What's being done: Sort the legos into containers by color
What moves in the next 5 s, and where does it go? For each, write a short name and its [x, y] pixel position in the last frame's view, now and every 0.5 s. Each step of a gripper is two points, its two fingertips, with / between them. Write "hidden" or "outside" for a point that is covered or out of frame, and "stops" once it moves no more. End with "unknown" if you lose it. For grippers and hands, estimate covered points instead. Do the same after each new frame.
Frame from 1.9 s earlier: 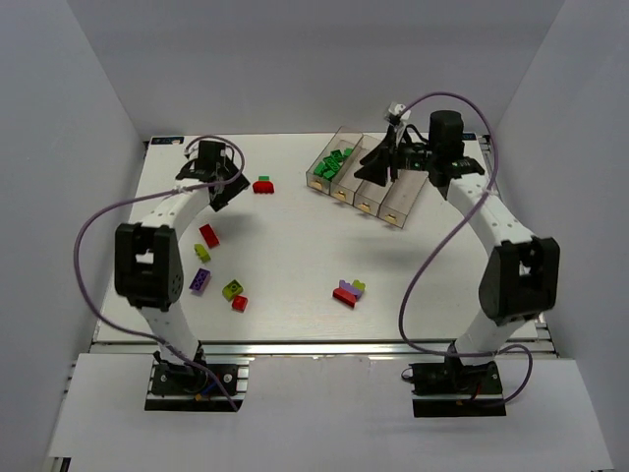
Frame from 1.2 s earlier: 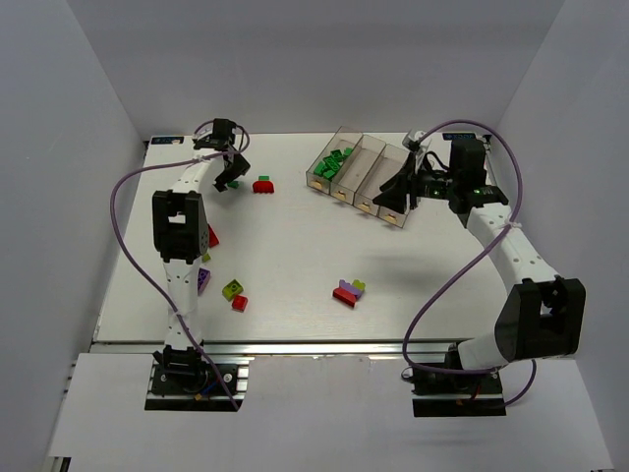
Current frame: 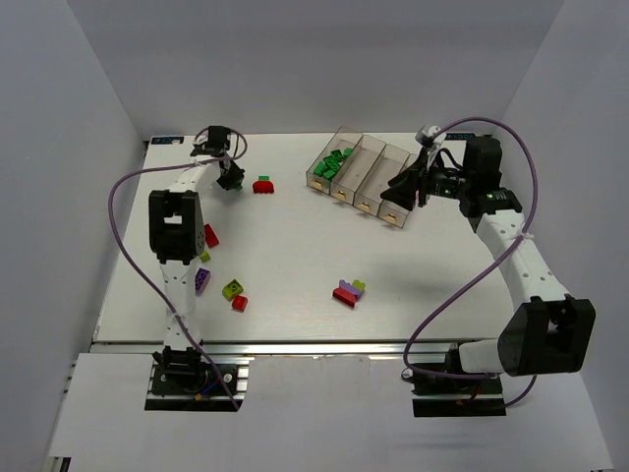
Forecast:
small green brick: [236, 185] [281, 151] [318, 157] [326, 161] stops
rounded red brick: [263, 187] [263, 187] [263, 187] [263, 187] [263, 187] [263, 187] [263, 188] [263, 192] [268, 196] [273, 213] [270, 230]
robot's left gripper: [235, 185]/[238, 182] [282, 148]/[285, 145] [321, 154]/[323, 152] [320, 159]/[326, 154] [260, 168]/[274, 159] [252, 183]/[269, 179] [253, 183]/[268, 180] [257, 187]/[266, 186] [266, 185]/[275, 181] [270, 224]/[276, 216] [264, 223]/[269, 214]
robot's right gripper: [380, 193]/[388, 182] [381, 195]/[388, 185] [381, 196]/[388, 185] [383, 197]/[390, 187] [383, 198]/[390, 187] [382, 197]/[390, 187] [382, 200]/[389, 190] [382, 200]/[389, 190] [356, 217]/[363, 208] [287, 234]/[307, 227] [273, 241]/[291, 232]

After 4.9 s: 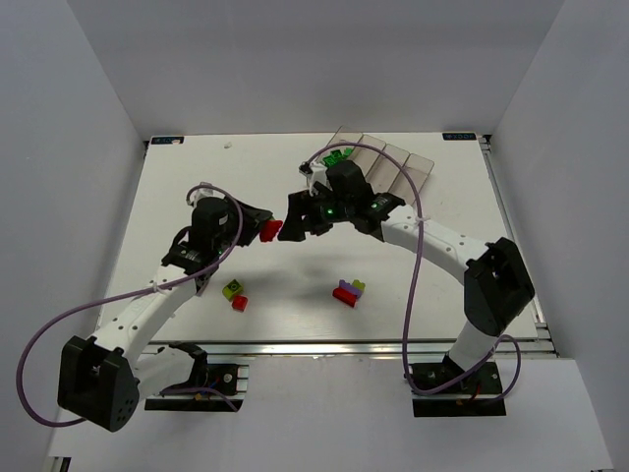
small green brick: hidden hidden hidden [264, 222] [268, 222] [271, 224] [270, 227] [271, 229] [278, 223] [297, 190] [319, 161]
rounded red brick: [270, 230] [269, 230] [268, 230] [280, 236] [312, 215] [342, 179] [351, 172] [351, 176] [348, 184] stops
robot's left gripper: [264, 221]/[270, 213] [264, 221]/[268, 212] [264, 220]/[268, 211] [264, 222]/[268, 212] [261, 221]/[264, 212] [267, 220]/[271, 211] [268, 225]/[272, 217] [267, 225]/[271, 218] [271, 223]/[275, 216] [284, 208]/[290, 201] [313, 157]/[320, 152]
robot's right gripper: [278, 237]/[297, 230] [258, 232]/[276, 225] [260, 229]/[271, 226] [264, 231]/[273, 228] [281, 236]/[288, 231] [325, 195]/[331, 189] [341, 163]/[349, 156] [349, 169]/[357, 164] [344, 174]/[361, 164] [379, 162]/[389, 153] [382, 213]/[382, 213]

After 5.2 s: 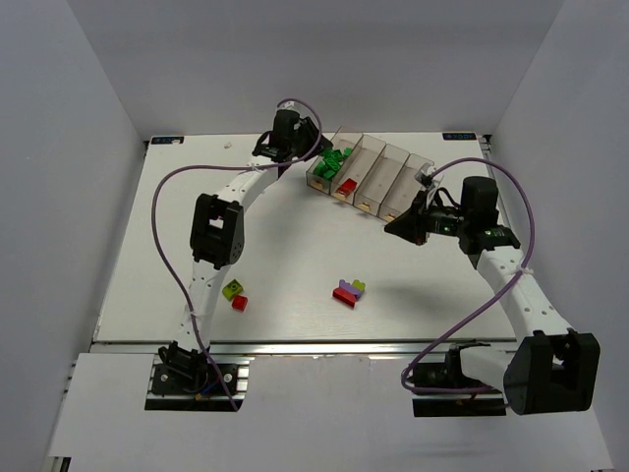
small green brick: [328, 154] [328, 162] [325, 173] stops
rectangular red brick: hidden hidden [209, 236] hidden hidden [209, 236] [209, 236] [209, 236] [221, 232] [287, 198] [346, 165]
robot's left gripper: [323, 149]/[331, 145] [321, 156]/[336, 148] [309, 155]/[309, 155] [231, 212]/[249, 205] [217, 279]/[238, 270] [221, 279]/[242, 270] [198, 249]/[221, 237] [192, 232]/[214, 224] [201, 242]/[214, 237] [227, 227]/[237, 222] [330, 168]/[339, 167]
robot's right gripper: [384, 227]/[385, 226] [380, 236]/[392, 221] [380, 252]/[387, 232] [366, 309]/[353, 280] [359, 303]/[350, 274] [384, 307]/[371, 278] [370, 299]/[358, 269] [365, 295]/[357, 264] [364, 295]/[357, 263] [366, 261]/[369, 237] [388, 211]/[388, 211]

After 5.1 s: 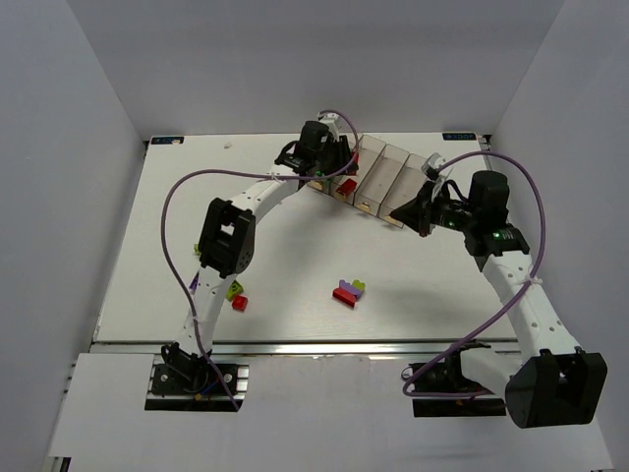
small square red brick: [240, 303] [240, 303] [240, 303] [240, 303] [240, 303] [240, 303] hidden [301, 232] [350, 139] [351, 160] [351, 163]
robot's left gripper: [348, 167]/[357, 166] [347, 166]/[362, 166] [321, 172]/[321, 172] [208, 198]/[227, 190] [174, 236]/[194, 224] [175, 238]/[195, 226] [183, 254]/[203, 241] [207, 259]/[225, 247] [223, 258]/[240, 246] [228, 259]/[244, 246] [228, 261]/[245, 247]
robot's right gripper: [391, 212]/[391, 212] [384, 230]/[397, 209] [355, 256]/[355, 240] [272, 315]/[276, 289] [241, 321]/[254, 296] [237, 311]/[246, 293] [266, 310]/[270, 299] [322, 192]/[329, 183] [354, 154]/[362, 149] [352, 164]/[360, 159] [352, 167]/[372, 153]

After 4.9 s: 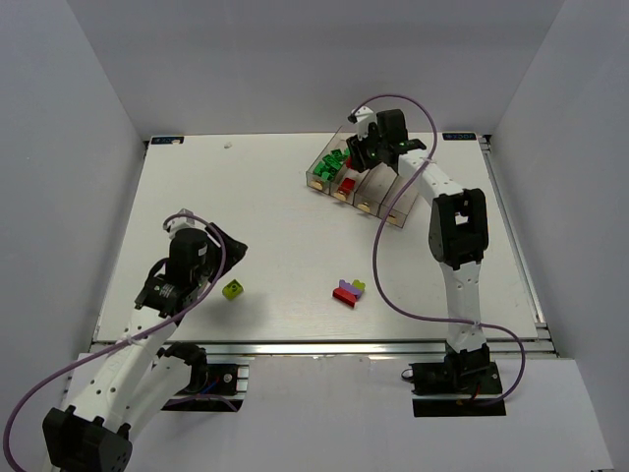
narrow lime brick: hidden hidden hidden [202, 253] [204, 252] [212, 246] [285, 212] [366, 177] [374, 183] [372, 193] [368, 199]
robot's left gripper: [228, 259]/[245, 246] [227, 263]/[245, 249] [204, 253]/[211, 248] [185, 253]/[202, 242] [194, 253]/[207, 246] [212, 241]/[218, 237] [312, 196]/[317, 193] [371, 171]/[376, 170] [368, 172]/[377, 171] [369, 175]/[375, 175] [314, 179]/[328, 179]
robot's right gripper: [352, 165]/[362, 158] [354, 165]/[370, 149] [362, 216]/[365, 209] [370, 241]/[377, 228] [371, 241]/[379, 227] [383, 220]/[385, 218] [412, 189]/[412, 189] [413, 197]/[413, 197] [411, 204]/[411, 203] [398, 232]/[407, 216] [386, 300]/[373, 269]

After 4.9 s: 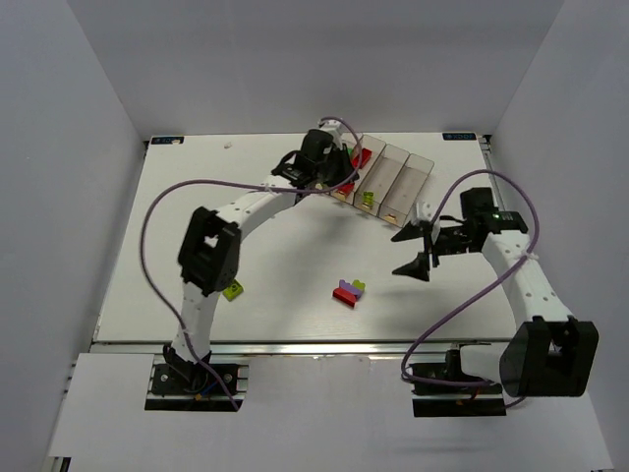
red, purple and lime brick stack: [349, 292] [349, 292] [349, 292] [349, 292] [349, 292] [345, 289] [329, 266] [317, 255] [307, 256] [304, 253] [304, 252]
robot's left gripper: [355, 176]/[357, 176] [269, 215]/[287, 212] [250, 245]/[266, 239] [247, 249]/[264, 242] [249, 251]/[266, 243] [275, 257]/[287, 250] [291, 255]/[301, 248] [295, 255]/[306, 248] [298, 257]/[307, 250] [303, 253]/[308, 249] [303, 254]/[307, 250]
robot's right gripper: [391, 271]/[390, 241] [383, 307]/[364, 284] [369, 290]/[350, 272] [365, 294]/[349, 280] [363, 294]/[351, 285] [358, 291]/[350, 282] [338, 267]/[335, 255] [323, 265]/[321, 252] [313, 266]/[311, 254] stops

